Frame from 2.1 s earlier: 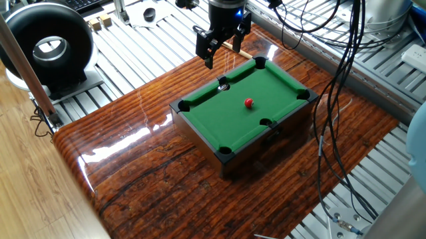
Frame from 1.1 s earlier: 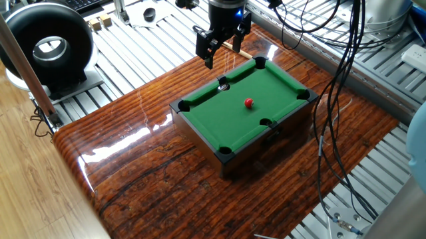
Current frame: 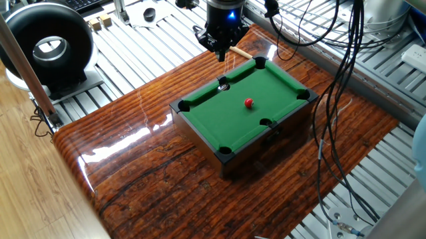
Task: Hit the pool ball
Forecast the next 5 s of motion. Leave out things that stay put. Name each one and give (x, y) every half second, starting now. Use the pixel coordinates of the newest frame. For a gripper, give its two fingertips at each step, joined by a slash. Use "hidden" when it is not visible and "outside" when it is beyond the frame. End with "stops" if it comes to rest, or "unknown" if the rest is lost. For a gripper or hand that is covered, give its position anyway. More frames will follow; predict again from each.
gripper: (220, 60)/(220, 59) (219, 60)/(220, 59) (219, 60)/(219, 60) (218, 61)/(218, 61) (218, 60)/(219, 60) (219, 54)/(220, 54) (221, 45)/(221, 45) (225, 44)/(226, 43) (225, 45)/(226, 45) (228, 39)/(229, 38) (224, 38)/(228, 36)

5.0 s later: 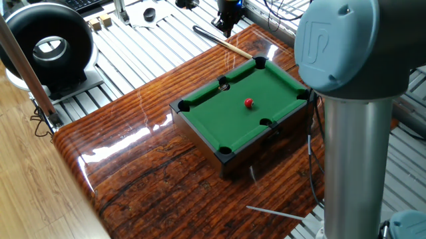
gripper: (223, 38)/(228, 35) (224, 39)/(231, 35) (222, 35)/(232, 30) (217, 35)/(226, 30) (213, 37)/(221, 32) (212, 41)/(219, 35) (213, 43)/(220, 38) (213, 43)/(219, 38) (214, 42)/(218, 39) stops

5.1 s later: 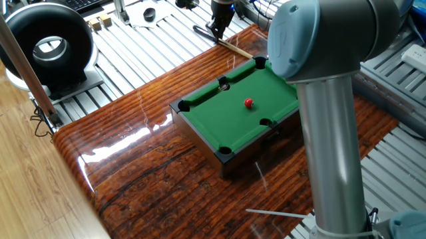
wooden pool cue with black handle: (231, 46) (234, 40) (238, 34) (245, 31) (249, 30) (248, 32) (240, 39) (231, 48) (229, 50) (219, 52) (206, 55)
gripper: (216, 41)/(216, 41) (217, 36)/(217, 35) (222, 28)/(223, 27) (228, 25)/(228, 24) (230, 22)/(231, 22) (230, 23)/(231, 23) (222, 29)/(222, 28) (216, 37)/(217, 37) (213, 39)/(214, 39) (200, 41)/(200, 41) (188, 43)/(188, 43)

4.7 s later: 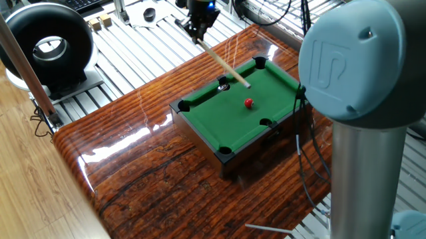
wooden pool cue with black handle: (212, 54) (202, 56) (200, 55) (202, 57) (203, 59) (204, 59) (205, 58) (205, 59) stops
gripper: (196, 42)/(197, 42) (186, 43)/(186, 43) (185, 42)/(185, 42) (186, 44)/(186, 44) (188, 47)/(188, 47) (189, 46)/(190, 46) (190, 45)/(190, 45) stops

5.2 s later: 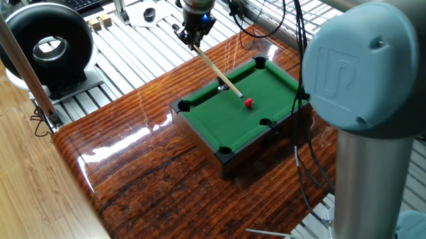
wooden pool cue with black handle: (208, 62) (219, 69) (215, 56) (218, 54) (224, 55) (228, 57) (231, 64) (231, 65) (228, 58) (220, 64) (218, 68)
red pool ball: (249, 103) (256, 106) (256, 106) (256, 106) (256, 106) (256, 106) (258, 109) stops
gripper: (193, 48)/(193, 48) (202, 54)/(202, 54) (198, 42)/(198, 42) (204, 41)/(204, 41) (213, 40)/(214, 40) (218, 42)/(219, 42) (220, 47)/(220, 47) (220, 50)/(220, 49) (213, 45)/(213, 44) (204, 51)/(204, 51) (201, 56)/(201, 55)

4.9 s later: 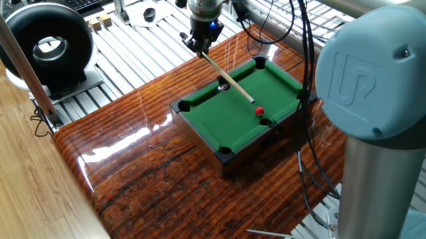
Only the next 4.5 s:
gripper: (201, 55)/(202, 55) (203, 55)/(203, 55) (202, 50)/(203, 50) (203, 49)/(204, 49) (206, 50)/(206, 50) (207, 51)/(207, 51) (211, 58)/(211, 58) (209, 52)/(210, 52) stops

